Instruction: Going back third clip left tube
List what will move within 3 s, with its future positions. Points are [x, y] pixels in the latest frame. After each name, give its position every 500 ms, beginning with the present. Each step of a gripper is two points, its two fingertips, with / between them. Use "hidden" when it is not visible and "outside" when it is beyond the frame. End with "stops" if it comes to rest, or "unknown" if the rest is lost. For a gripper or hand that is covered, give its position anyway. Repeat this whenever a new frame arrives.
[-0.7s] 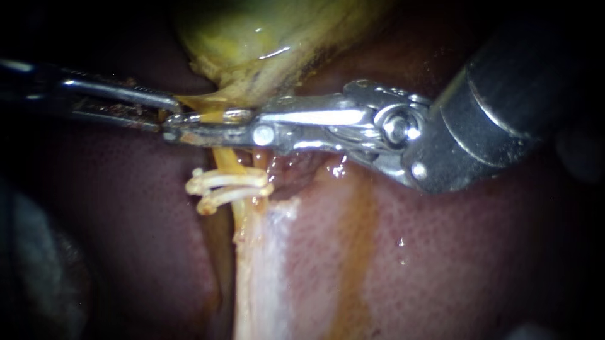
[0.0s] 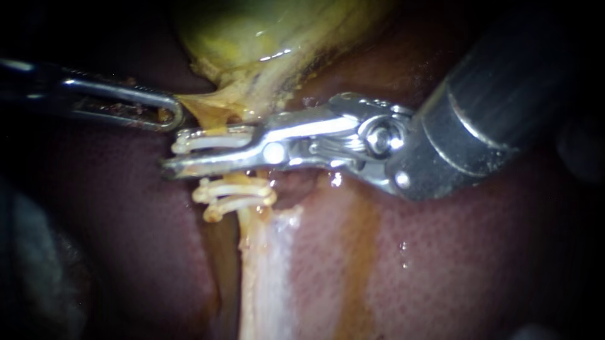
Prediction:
white surgical clip: [214, 141] [213, 143] [212, 145] [212, 148] [219, 151] [243, 162] [251, 166]
green gallbladder with tubes: [274, 52] [273, 52] [273, 52] [273, 52] [276, 55] [286, 62] [288, 64]
left gripper: [181, 107]/[178, 122] [180, 107]/[177, 122] [180, 107]/[177, 122] [180, 107]/[177, 122] [188, 110]/[185, 125] [222, 120]/[218, 133] [233, 124]/[229, 137]
right gripper: [176, 135]/[162, 169] [228, 139]/[219, 185] [281, 142]/[277, 201] [330, 148]/[331, 217] [361, 161]/[363, 232] [368, 165]/[372, 235] [372, 164]/[378, 235]

